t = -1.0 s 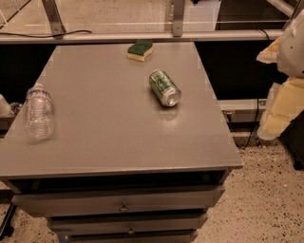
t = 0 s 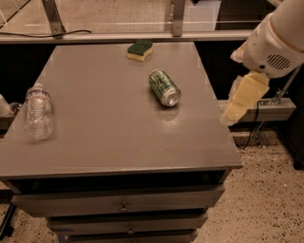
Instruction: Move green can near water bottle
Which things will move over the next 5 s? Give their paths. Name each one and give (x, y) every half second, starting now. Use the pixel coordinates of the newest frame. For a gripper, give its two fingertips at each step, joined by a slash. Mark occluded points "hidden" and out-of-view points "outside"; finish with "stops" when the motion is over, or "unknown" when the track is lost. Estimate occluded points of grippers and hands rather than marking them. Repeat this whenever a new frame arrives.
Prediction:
green can: (165, 88) (165, 88) (165, 88) (165, 88) (165, 88) (163, 88) (159, 87) (150, 83) (137, 81) (126, 85) (112, 90)
robot gripper: (226, 122)/(228, 107) (190, 117)/(193, 103) (161, 115)/(166, 102) (147, 110)/(154, 97) (145, 112)/(153, 98) (147, 112)/(156, 97) (152, 104)/(161, 92) (150, 96)/(156, 85) (141, 94)/(146, 83) (131, 99)/(137, 87) (119, 104)/(124, 92)

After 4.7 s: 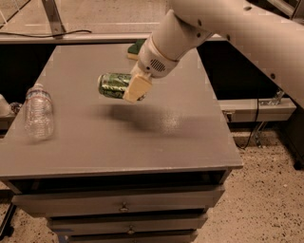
green can: (122, 86) (108, 92) (94, 97) (81, 102) (69, 106) (68, 109) (67, 112) (66, 115) (66, 118) stops
clear plastic water bottle: (39, 113) (39, 113) (39, 113) (36, 114) (32, 115) (26, 116) (20, 117) (17, 118) (21, 117) (25, 116) (25, 116)
robot gripper: (128, 101)/(133, 89) (114, 105)/(119, 93) (99, 110)/(105, 97) (88, 114)/(93, 101) (76, 118)/(81, 105) (76, 121)/(81, 108) (76, 124)/(81, 111) (77, 128)/(82, 112) (81, 131)/(85, 110) (90, 130)/(93, 106) (123, 108)/(125, 90)

